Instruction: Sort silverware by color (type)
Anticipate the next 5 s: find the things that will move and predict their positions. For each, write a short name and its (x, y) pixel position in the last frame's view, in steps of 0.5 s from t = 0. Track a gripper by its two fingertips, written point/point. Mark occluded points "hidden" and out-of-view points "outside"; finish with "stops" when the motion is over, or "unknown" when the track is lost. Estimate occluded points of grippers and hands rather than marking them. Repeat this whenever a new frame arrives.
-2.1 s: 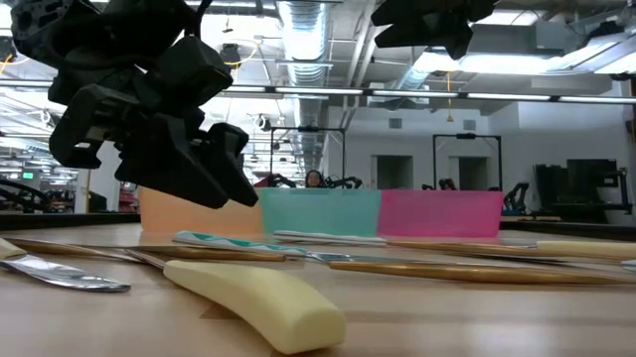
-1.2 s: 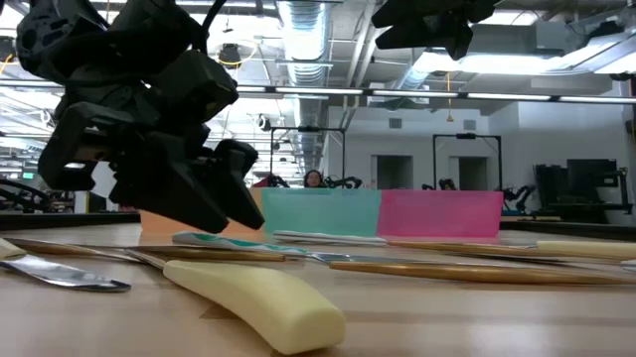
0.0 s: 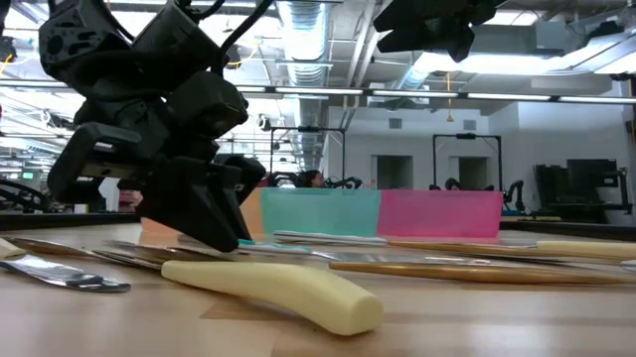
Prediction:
knife with teal and white handle: (303, 253) (301, 237) (289, 167) (233, 124) (206, 151) hidden hidden hidden hidden hidden hidden
robot's left gripper: (236, 258)/(231, 259) (236, 243)/(232, 243) (253, 163)/(253, 163) (237, 119)/(239, 118) (207, 151)/(210, 150) (198, 182)/(200, 182) (199, 209)/(201, 209) (195, 210)/(205, 212) (231, 183)/(242, 185) (268, 113)/(275, 110) outside
robot's right gripper: (375, 29)/(379, 49) (374, 29)/(379, 49) (374, 29)/(379, 49) (374, 29)/(379, 49) (374, 31)/(378, 50) (374, 31)/(378, 50) (374, 31)/(378, 50) (374, 31)/(378, 50) (375, 33)/(380, 52) (389, 59)/(393, 75) (414, 96)/(419, 107)

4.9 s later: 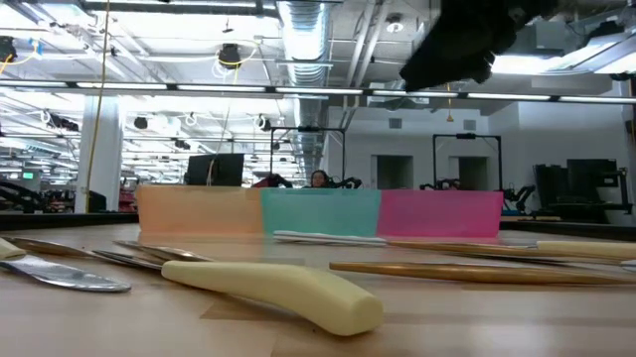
utensil with white handle: (586, 263) (586, 263) (586, 263) (586, 263) (586, 263) (586, 263) (585, 262) (578, 261) (558, 257) (549, 256) (549, 256)
robot's left gripper: outside outside (187, 39)/(169, 17) outside outside (219, 62)/(224, 49) (225, 91)/(231, 80) (226, 91)/(231, 79) (223, 129)/(234, 126) (218, 209)/(228, 211) (217, 219)/(225, 221)
robot's right gripper: (401, 79)/(406, 92) (457, 111)/(460, 123) (503, 97)/(505, 116) (521, 223)/(527, 223) (555, 237)/(560, 237) (527, 230)/(535, 230) (495, 242)/(504, 242) (492, 262)/(502, 259) (459, 257)/(472, 252) stops

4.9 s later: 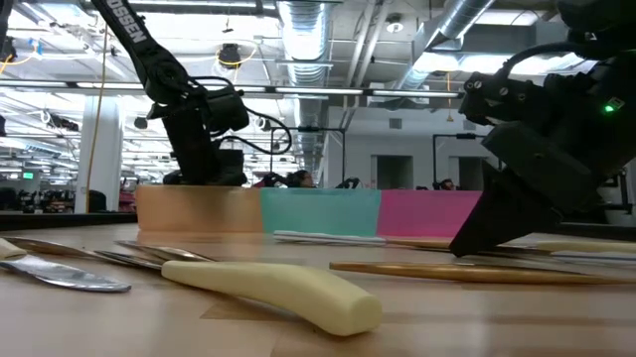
robot's left gripper: (214, 220)/(224, 222) (220, 218)/(224, 219) (221, 219)/(224, 220) (225, 219)/(225, 219) (228, 216)/(230, 217) (229, 213)/(237, 216) (230, 220)/(237, 223) (234, 233)/(236, 234) (241, 222)/(241, 222) (239, 218)/(239, 218) (243, 182)/(243, 182)

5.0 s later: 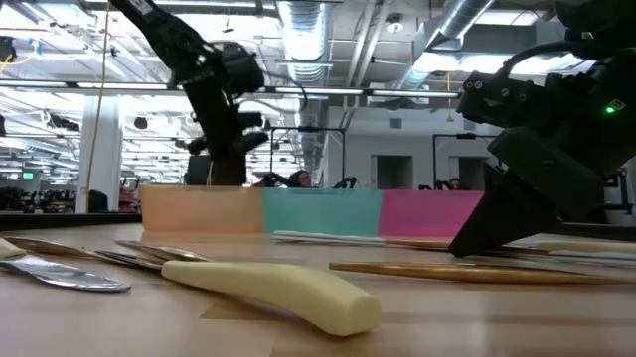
robot's left gripper: (243, 182)/(243, 182) (249, 155)/(249, 155) (227, 208)/(235, 212) (222, 214)/(234, 218) (221, 233)/(225, 235) (224, 225)/(224, 225) (233, 186)/(233, 186) (262, 94)/(262, 94) (285, 4)/(285, 4) outside outside
robot's right gripper: (457, 259)/(467, 250) (455, 257)/(465, 248) (455, 257)/(465, 248) (455, 257)/(463, 247) (456, 258)/(464, 248) (456, 258)/(464, 248) (455, 258)/(463, 248) (414, 209)/(423, 203) (363, 32)/(375, 41) outside outside

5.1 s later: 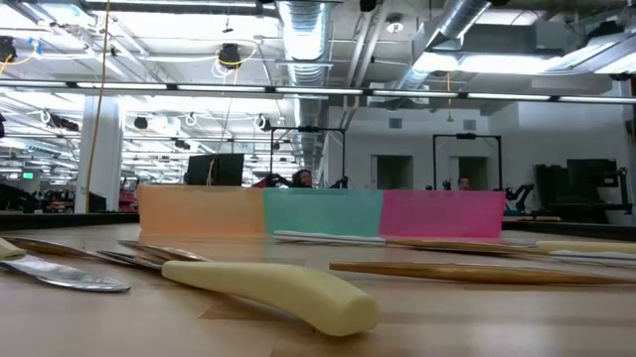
knife with teal and white handle: hidden hidden (305, 5) (341, 25) (403, 123) (412, 177) hidden hidden hidden hidden hidden
robot's left gripper: outside outside outside (302, 0)/outside (263, 29)/(270, 15) (261, 36)/(269, 22) (259, 40)/(267, 27) (258, 43)/(265, 30) (236, 20)/(243, 6) (185, 9)/outside (193, 22)/outside
robot's right gripper: outside outside outside (329, 12)/(330, 14) (399, 145)/(401, 146) (424, 204)/(427, 204) (432, 216)/(434, 216) (424, 218)/(436, 216) (397, 154)/(410, 156) (444, 84)/(452, 96) (510, 131)/(507, 142)

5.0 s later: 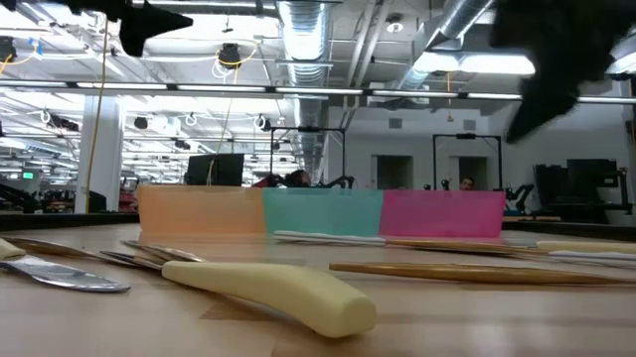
utensil with cream handle: (566, 249) (566, 249) (566, 249) (566, 249) (566, 249) (566, 248) (565, 246) (550, 225) (490, 190) (419, 155) (362, 126)
robot's left gripper: (193, 22)/outside (196, 36)/(195, 14) (196, 38)/(196, 16) (196, 41)/(196, 19) stops
robot's right gripper: (510, 131)/(507, 142) (519, 183)/(517, 186) (534, 250)/(531, 243) (549, 271)/(550, 264) (550, 273)/(549, 266) (545, 266)/(544, 260) (548, 267)/(548, 265) (521, 235)/(522, 234) (456, 157)/(458, 158) (380, 107)/(383, 109) (336, 122)/(338, 124)

